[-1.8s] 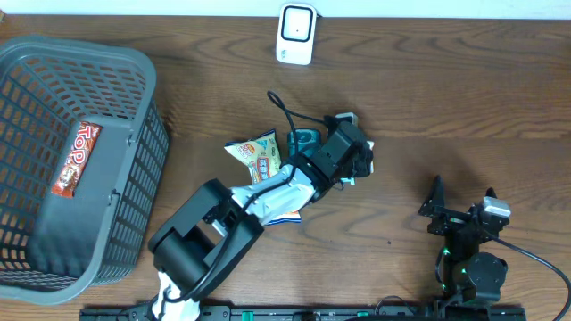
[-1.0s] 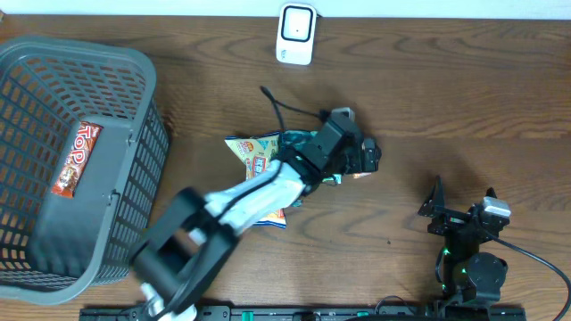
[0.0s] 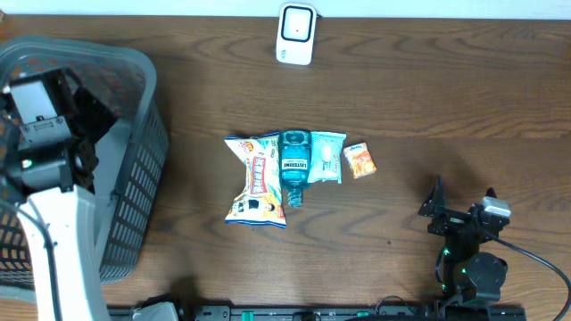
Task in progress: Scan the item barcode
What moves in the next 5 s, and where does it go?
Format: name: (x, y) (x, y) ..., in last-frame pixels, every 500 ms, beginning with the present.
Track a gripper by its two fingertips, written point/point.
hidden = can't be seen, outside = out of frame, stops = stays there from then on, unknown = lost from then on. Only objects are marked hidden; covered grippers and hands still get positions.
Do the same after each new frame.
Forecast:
red candy bar: hidden hidden (77, 159) (79, 159) (82, 157) (85, 141) (172, 106) (275, 92) (357, 112) (369, 135) (380, 157)
robot's left gripper: (45, 146)/(88, 110) (56, 159)/(93, 130) (53, 170)/(90, 146) (62, 173)/(95, 150) (85, 168)/(87, 166) (52, 147)/(53, 145) (115, 97)/(116, 96) (302, 98)/(304, 98) (371, 125)/(372, 124) (377, 152)/(378, 152) (373, 161)/(392, 150)

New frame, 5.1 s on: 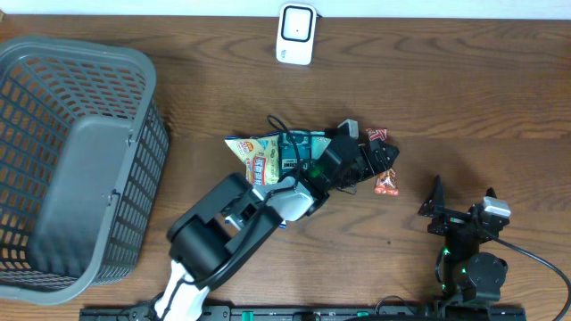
gray plastic basket: (79, 166) (79, 166) (79, 166) (79, 166) (75, 164) (70, 162) (66, 160) stops
robot's left gripper: (372, 161)/(398, 149) (305, 119)/(347, 119) (211, 131)/(251, 127) (192, 175)/(194, 174) (169, 165)/(171, 164) (174, 174)/(175, 174) (202, 136)/(208, 137) (51, 29)/(90, 21) (21, 103)/(68, 95) outside/(29, 277) outside/(44, 295)

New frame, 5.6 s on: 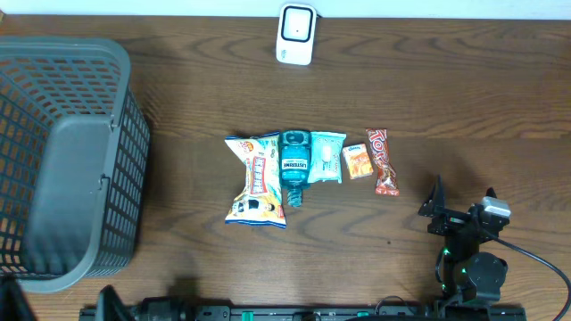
small orange packet: (358, 161) (358, 161) (358, 161) (358, 161) (358, 161) (358, 161) (358, 161) (357, 161) (356, 161) (358, 179) (358, 200)
robot's left gripper: (7, 274)/(104, 283) (38, 233)/(116, 238) (55, 198)/(122, 191) (125, 175)/(182, 183) (152, 177)/(201, 184) (157, 183)/(204, 188) (163, 194)/(208, 197) (171, 218)/(213, 218) (176, 241)/(217, 239) stops
robot's right gripper: (439, 177)/(487, 189) (439, 177)/(487, 189) (433, 177)/(478, 187) (410, 182)/(451, 181) (413, 172)/(456, 177) (393, 159)/(430, 166) (357, 163)/(380, 165) (358, 155)/(375, 174) (359, 159)/(359, 159) (375, 165)/(375, 165) (363, 202)/(363, 202)

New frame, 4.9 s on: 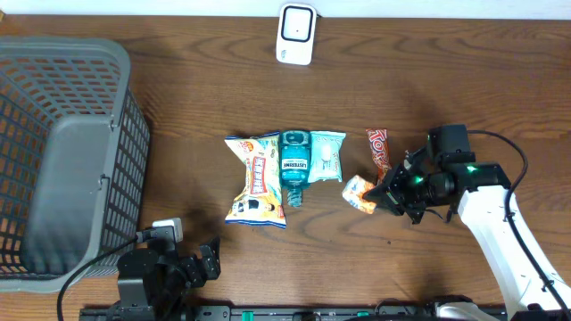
small orange packet: (360, 194) (352, 222) (350, 230) (349, 228) (349, 226) (349, 222) (352, 213) (349, 200) (331, 203) stops
robot's right gripper: (367, 199)/(367, 199) (356, 228)/(356, 228) (357, 235)/(357, 235) (356, 233)/(356, 233) (356, 231)/(356, 231) (356, 227)/(356, 227) (360, 218)/(360, 219) (355, 198)/(355, 198) (332, 205)/(345, 210) (322, 199)/(353, 213) (337, 202)/(351, 209)

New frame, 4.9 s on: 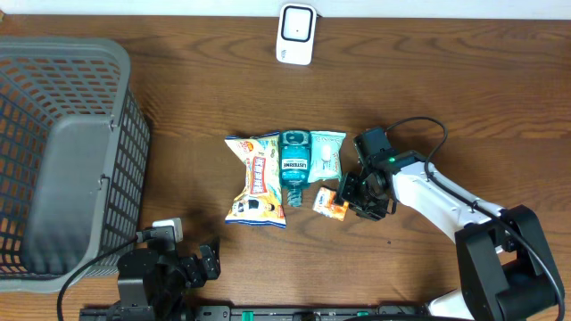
small orange packet: (330, 204) (330, 203) (319, 212) (322, 235) (324, 247) (325, 235) (325, 212) (324, 183) (320, 104) (305, 44) (297, 8)
robot's right gripper: (335, 202)/(355, 212) (339, 202)/(339, 203) (327, 213)/(327, 213) (331, 246)/(331, 246) (331, 247)/(331, 247) (331, 233)/(331, 233) (331, 204)/(331, 204) (329, 180)/(329, 180) (324, 95)/(324, 95) (311, 33)/(311, 33) (305, 7)/(305, 7)

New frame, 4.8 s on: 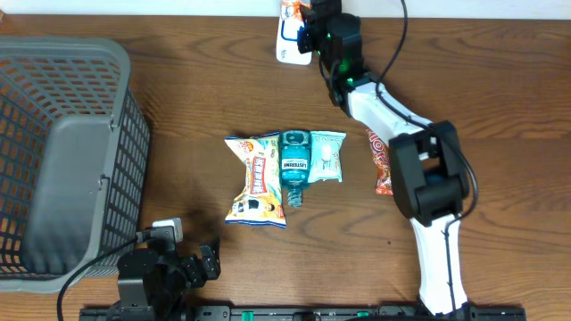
small orange packet: (296, 8) (297, 7) (327, 9) hidden hidden hidden hidden hidden hidden hidden hidden
robot's right gripper: (305, 6)/(305, 6) (306, 7)/(306, 7) (344, 9)/(344, 9) (531, 53)/(531, 53) outside outside outside (519, 47)/(523, 86) (368, 100)/(403, 124) (316, 152)/(358, 151) (311, 152)/(344, 149)

